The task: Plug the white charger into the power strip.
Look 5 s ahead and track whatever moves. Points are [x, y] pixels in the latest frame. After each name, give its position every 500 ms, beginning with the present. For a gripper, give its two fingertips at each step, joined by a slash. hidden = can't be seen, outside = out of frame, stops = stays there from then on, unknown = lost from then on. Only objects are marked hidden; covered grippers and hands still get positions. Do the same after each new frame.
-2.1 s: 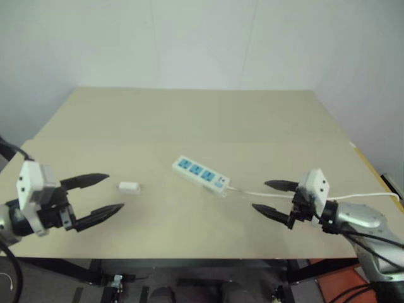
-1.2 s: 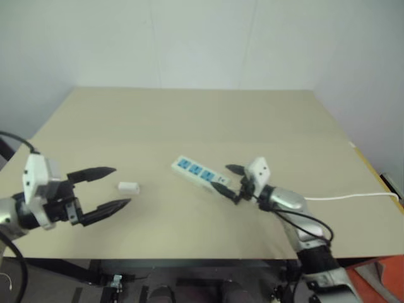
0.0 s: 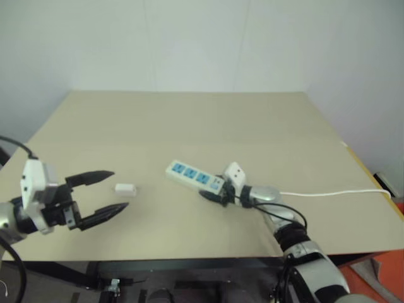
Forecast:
white charger: [126, 190] [124, 189] [122, 191] [121, 190] [121, 190] [123, 190] [163, 154] [188, 137] [190, 159] [192, 182] [195, 193]
white power strip with blue sockets: [194, 179] [189, 186] [182, 213] [182, 211] [182, 211] [182, 211] [181, 211] [183, 210] stops
left gripper: [115, 172]/[129, 203] [113, 153]/[128, 183] [123, 141]/[129, 170] [126, 175]/[122, 199] [126, 183]/[125, 200] [126, 187]/[126, 197] [167, 149]/[169, 160] [191, 130]/[197, 143] [193, 152]/[200, 165] [195, 175]/[201, 189] [198, 186]/[204, 199]
right gripper: [209, 175]/[198, 192] [207, 182]/[194, 201] [201, 199]/[196, 226] [199, 198]/[194, 224] [199, 198]/[194, 223] [200, 199]/[194, 224] [200, 199]/[194, 225] [200, 198]/[195, 223] [202, 196]/[197, 221] stops

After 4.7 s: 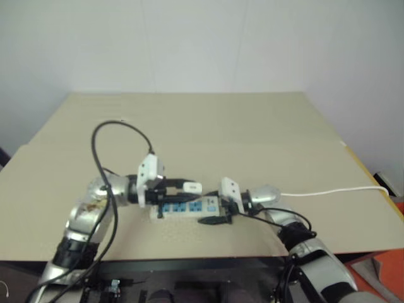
white charger: [193, 189] [197, 195] [200, 198] [200, 198] [200, 199] [198, 201] [195, 202] stops
left gripper: [196, 182]/[201, 196] [200, 189]/[206, 202] [202, 192]/[208, 204] [202, 192]/[208, 204] [202, 193]/[208, 204] [200, 195]/[206, 206] [197, 196]/[203, 208] [195, 198]/[201, 210] [196, 198]/[202, 210] [194, 195]/[198, 212] [190, 193]/[193, 215]

